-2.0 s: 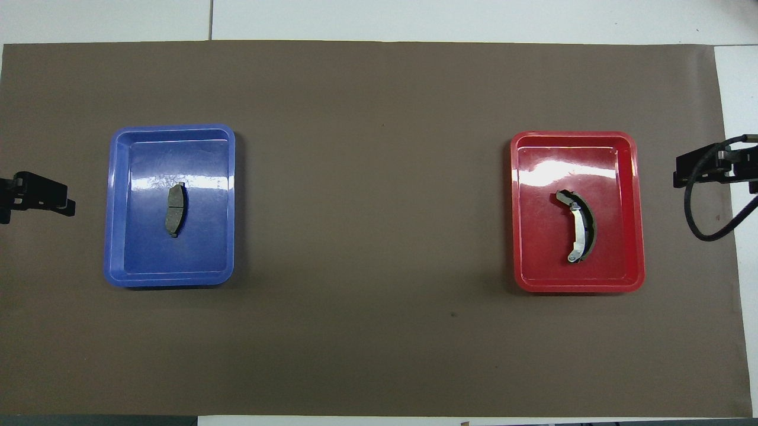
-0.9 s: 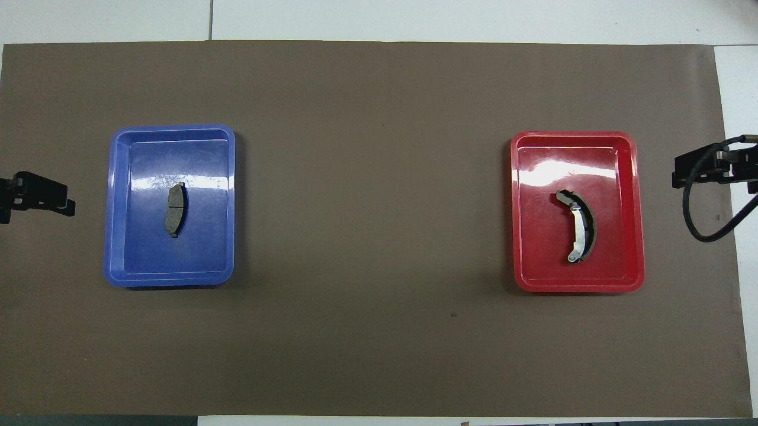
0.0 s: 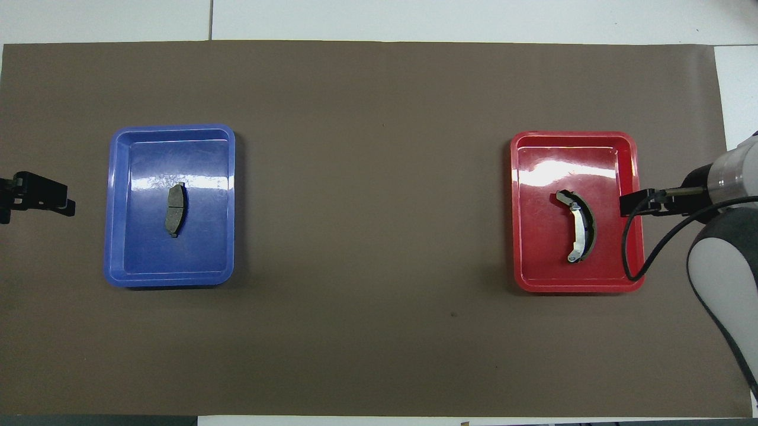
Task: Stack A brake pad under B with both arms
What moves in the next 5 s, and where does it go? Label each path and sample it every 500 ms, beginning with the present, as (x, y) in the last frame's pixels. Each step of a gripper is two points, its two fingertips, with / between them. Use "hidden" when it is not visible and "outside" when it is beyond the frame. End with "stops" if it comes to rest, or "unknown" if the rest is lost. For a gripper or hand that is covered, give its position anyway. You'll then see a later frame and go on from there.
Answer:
small dark grey brake pad: (175, 209) (175, 209) (175, 209) (175, 209) (175, 209) (175, 209) (175, 209) (180, 208) (180, 195) (230, 183) (311, 194)
curved black and silver brake shoe: (577, 226) (577, 226) (577, 226) (577, 226) (577, 226) (577, 224) (582, 217) (589, 211) (590, 211) (595, 213) (632, 219)
robot's left gripper: (63, 207)/(2, 216) (63, 207)/(2, 216) (63, 207)/(2, 216) (64, 210)/(3, 219) (120, 200)/(66, 203) (187, 203)/(143, 204) (202, 211)/(163, 212) (191, 209)/(171, 209) (185, 196)/(167, 195) (232, 180)/(214, 177) (321, 194)/(303, 191)
robot's right gripper: (678, 210)/(622, 212) (622, 220)/(576, 223) (610, 218)/(567, 222) (602, 222)/(563, 225) (590, 223)/(570, 224) (589, 222)/(570, 224) (593, 216)/(574, 218) (606, 207)/(586, 209) (607, 208)/(587, 210) (611, 210)/(591, 211) (655, 219)/(631, 220)

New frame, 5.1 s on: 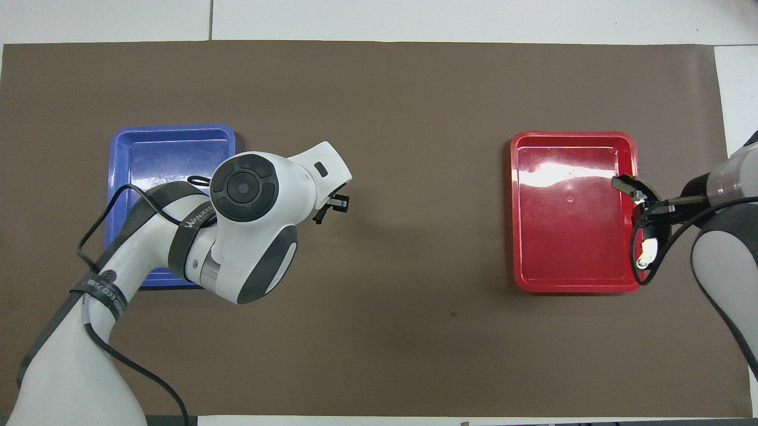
small dark grey brake pad: (323, 196) hidden hidden hidden (359, 199) stops
curved black and silver brake shoe: (638, 220) (659, 217) (619, 211) (555, 202) (486, 195) (406, 195) (367, 198) (362, 201) stops
robot's left gripper: (329, 196)/(311, 193) (360, 199)/(343, 195) (367, 200)/(351, 197) (368, 190)/(327, 183) (302, 164)/(254, 162) (183, 163)/(131, 157) (97, 184)/(41, 177) (70, 201)/(11, 195) stops
robot's right gripper: (666, 219)/(641, 220) (682, 216)/(655, 217) (637, 209)/(612, 210) (585, 201)/(561, 202) (502, 199)/(480, 196) (412, 198)/(392, 193) (390, 199)/(371, 194) (383, 201)/(365, 196) (380, 205)/(362, 201) (379, 203)/(361, 200) (392, 201)/(353, 193)

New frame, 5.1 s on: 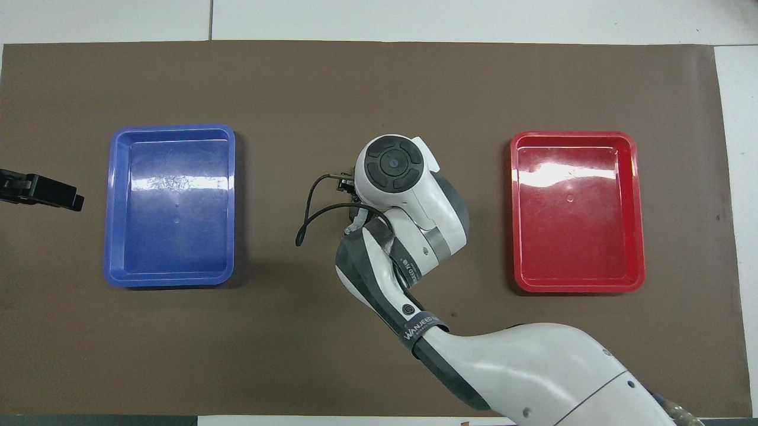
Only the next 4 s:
robot's right gripper: (396, 197)/(354, 188) (513, 155)/(461, 144) (670, 159)/(606, 150) (735, 192)/(667, 184) (743, 203)/(675, 194) stops

